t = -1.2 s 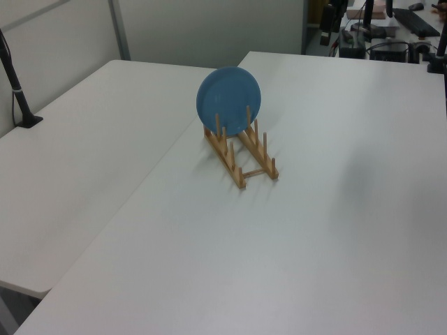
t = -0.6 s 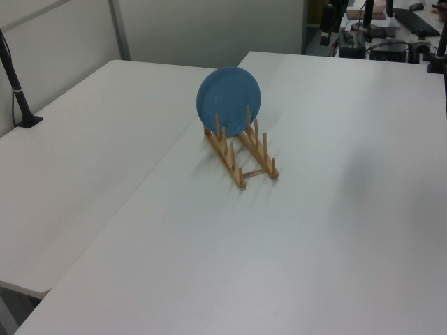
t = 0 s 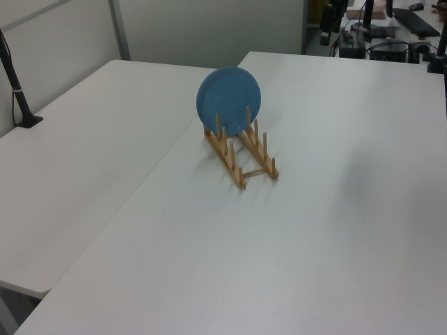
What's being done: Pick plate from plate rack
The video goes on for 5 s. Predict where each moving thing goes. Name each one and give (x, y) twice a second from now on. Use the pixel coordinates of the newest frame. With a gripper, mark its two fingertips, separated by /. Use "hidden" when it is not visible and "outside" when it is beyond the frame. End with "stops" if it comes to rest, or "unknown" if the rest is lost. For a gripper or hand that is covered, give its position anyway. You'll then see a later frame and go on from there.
blue plate: (228, 101) (228, 101) (228, 101) (228, 101) (228, 101) (228, 101) (228, 101) (226, 100) (221, 90) (225, 72) (266, 67)
gripper: (334, 32)/(324, 45) (335, 33)/(325, 45) (333, 32)/(326, 45) (320, 25)/(319, 40) (283, 22)/(278, 39) (256, 56)/(243, 73) (252, 68)/(240, 81) (248, 74)/(241, 81) (246, 74)/(245, 76) (247, 50)/(246, 51) (288, 49)/(287, 50)

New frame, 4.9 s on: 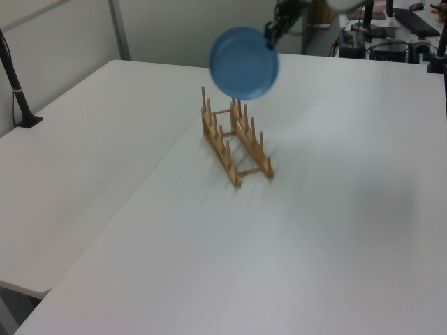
blue plate: (244, 63) (318, 79) (354, 108) (349, 133) (339, 148) (336, 156) stops
gripper: (270, 47)/(269, 48) (330, 58)/(330, 59) (353, 92)/(354, 92) (348, 115)/(348, 115) (339, 130)/(339, 130) (336, 136)/(336, 137) (332, 122)/(331, 128) (333, 69)/(322, 75) (348, 41)/(332, 45) (337, 33)/(326, 42) (336, 31)/(325, 39)

